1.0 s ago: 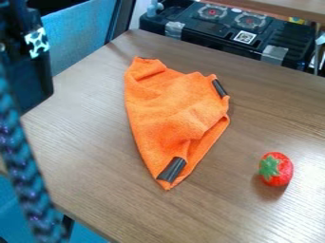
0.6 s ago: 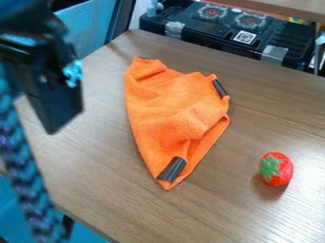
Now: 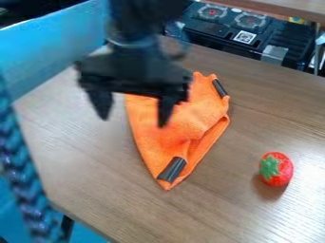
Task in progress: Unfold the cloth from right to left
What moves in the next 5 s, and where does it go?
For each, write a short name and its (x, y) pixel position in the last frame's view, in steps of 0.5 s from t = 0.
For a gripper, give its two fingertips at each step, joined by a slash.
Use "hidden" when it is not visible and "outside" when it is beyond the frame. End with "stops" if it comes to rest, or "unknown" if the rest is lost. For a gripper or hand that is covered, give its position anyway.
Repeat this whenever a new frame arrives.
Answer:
orange cloth with black tape: (173, 117) (173, 117) (173, 117) (173, 117) (173, 117) (173, 117) (173, 117) (172, 118) (171, 117) (170, 117) (165, 116)
black robot gripper: (105, 120)/(162, 127) (174, 102)/(223, 99) (204, 93)/(244, 87) (216, 93)/(251, 88) (217, 94)/(249, 89) (212, 97)/(241, 95) (217, 102)/(230, 101) (215, 102)/(222, 101) (200, 85)/(208, 84) (151, 97)/(159, 97) (110, 95)/(119, 95)

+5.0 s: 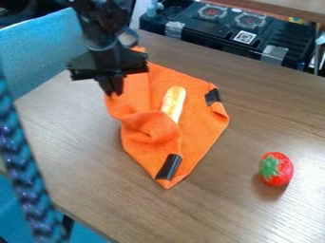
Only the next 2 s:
orange cloth with black tape: (165, 116) (152, 114) (140, 114) (127, 122) (124, 124)
black robot gripper: (110, 95)/(119, 95) (77, 97)/(87, 97) (46, 92)/(57, 92) (34, 94)/(45, 96) (28, 99)/(40, 101)

